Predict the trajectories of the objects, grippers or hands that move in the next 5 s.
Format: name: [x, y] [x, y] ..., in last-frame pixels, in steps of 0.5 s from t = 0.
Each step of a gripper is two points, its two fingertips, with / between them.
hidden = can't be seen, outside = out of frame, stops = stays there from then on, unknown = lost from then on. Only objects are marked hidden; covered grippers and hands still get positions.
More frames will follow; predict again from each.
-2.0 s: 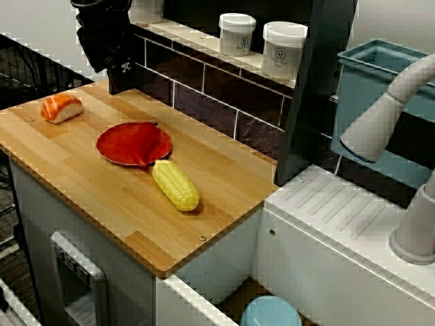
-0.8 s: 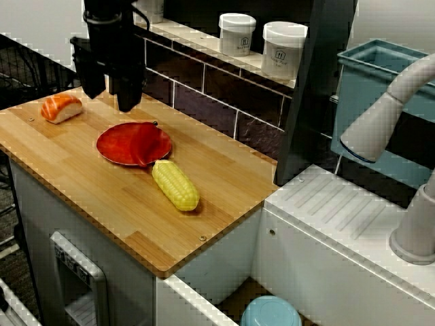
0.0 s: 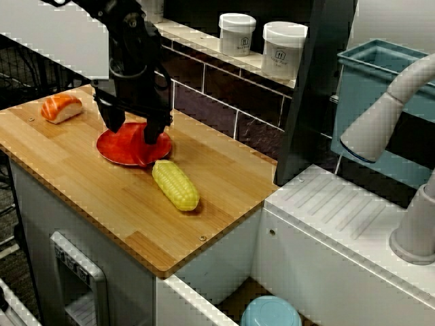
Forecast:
red chili pepper: [145, 142] [142, 142] [135, 138] [144, 136] stops
black robot gripper: [115, 131]/[151, 143] [120, 146]/[150, 159] [124, 138]/[141, 143] [123, 124]/[129, 126] [119, 114]/[129, 118] [113, 103]/[139, 114] [126, 97]/[143, 113] [143, 93]/[145, 113] [155, 98]/[140, 116] [158, 109]/[138, 126] [157, 119]/[133, 135]

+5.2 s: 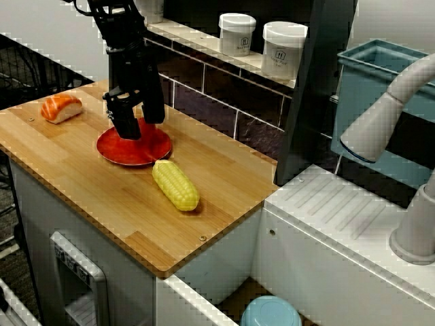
red chili pepper: [145, 136] [144, 137] [142, 138] [143, 129] [142, 118] [138, 114] [132, 112] [116, 100] [94, 92] [77, 93] [69, 98]
black robot gripper: [156, 123]/[131, 139] [153, 126]/[129, 143] [148, 131]/[126, 150] [148, 126]/[130, 140] [147, 116]/[132, 128] [144, 113]/[129, 125] [138, 111]/[123, 124] [122, 101]/[107, 113] [99, 92]/[84, 105] [83, 94]/[67, 106] [74, 98]/[58, 111]

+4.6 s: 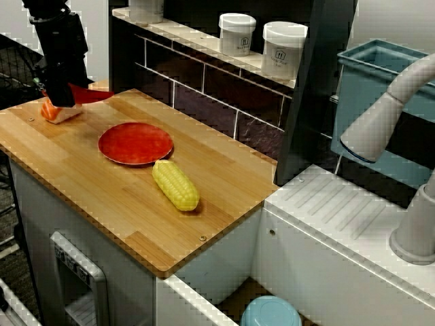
red chili pepper: [73, 94] [67, 99] [65, 106] [66, 116] [61, 124] [57, 129] stops
black robot gripper: [80, 94]/[64, 107] [73, 100]/[57, 112] [70, 106]/[54, 119] [72, 113]/[57, 127] [74, 111]/[59, 127] [72, 98]/[61, 116] [55, 84]/[59, 102] [37, 83]/[60, 97] [37, 83]/[62, 97] [37, 94]/[61, 109] [39, 97]/[60, 111]

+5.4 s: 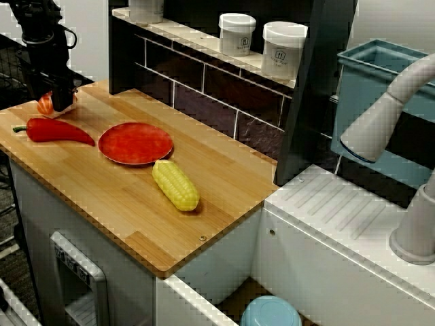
salmon sushi piece: [57, 104] [56, 103] [67, 93] [84, 83] [101, 70] [114, 56] [129, 43] [139, 16] [153, 13] [167, 17] [182, 26]
black robot gripper: [41, 99]/[60, 111] [39, 97]/[58, 109] [51, 87]/[68, 98] [68, 76]/[84, 88] [83, 63]/[99, 75] [96, 48]/[112, 60] [111, 36]/[126, 48] [120, 10]/[136, 22] [134, 8]/[151, 20] [149, 12]/[165, 24] [164, 20]/[180, 32]

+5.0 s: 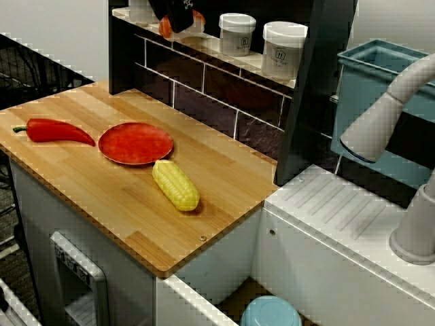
salmon sushi piece: [182, 26] [185, 25] [183, 57] [181, 131] [196, 154] stops
red plate with white underside: [136, 143] [136, 143] [143, 136] [157, 128] [163, 150] stops
black robot gripper: [164, 20]/[180, 32] [167, 19]/[184, 31] [168, 18]/[186, 30] [163, 17]/[185, 30] [154, 17]/[175, 30] [134, 28]/[156, 43] [122, 54]/[143, 71] [134, 74]/[155, 95] [147, 94]/[168, 119] [159, 114]/[180, 143] [182, 134]/[205, 164]

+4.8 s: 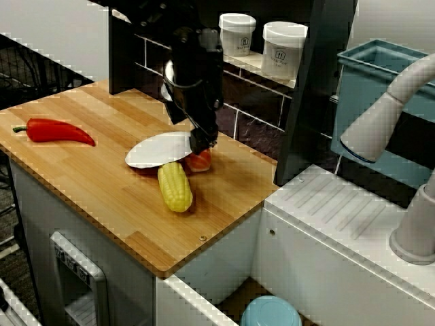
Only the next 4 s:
black robot gripper: [175, 123]/[197, 153] [192, 150]/[216, 181] [196, 160]/[221, 192] [189, 145]/[214, 176] [182, 133]/[206, 163] [173, 135]/[197, 164] [161, 139]/[185, 168] [157, 135]/[180, 164] [154, 136]/[177, 164]

